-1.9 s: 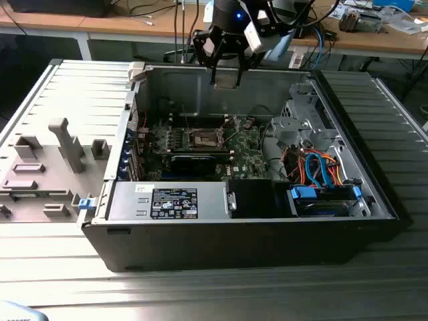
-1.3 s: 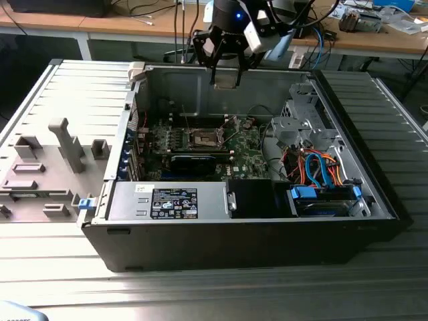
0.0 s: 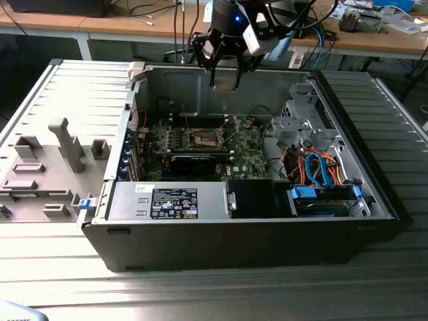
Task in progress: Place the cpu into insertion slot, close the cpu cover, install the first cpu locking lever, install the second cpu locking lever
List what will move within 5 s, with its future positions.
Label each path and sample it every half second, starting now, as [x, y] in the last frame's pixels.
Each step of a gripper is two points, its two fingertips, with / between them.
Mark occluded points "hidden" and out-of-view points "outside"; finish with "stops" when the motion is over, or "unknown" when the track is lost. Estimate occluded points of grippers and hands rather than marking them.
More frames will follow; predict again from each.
silver cpu chip: [225, 84] [224, 84] [224, 85] [224, 86] [223, 86] [223, 87] [223, 88] [223, 90] stops

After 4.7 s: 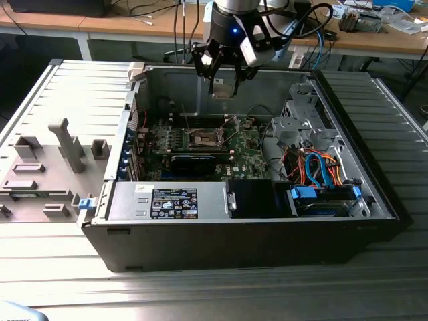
silver cpu chip: [223, 92] [222, 92] [222, 93] [222, 94] [220, 94] [220, 95] [219, 97] stops
gripper: [232, 94]/[212, 93] [232, 95]/[212, 94] [232, 96]/[212, 95] [232, 96]/[212, 95] [231, 97]/[210, 96] [229, 98]/[209, 97] [228, 99]/[207, 98] [227, 101]/[207, 100] stops

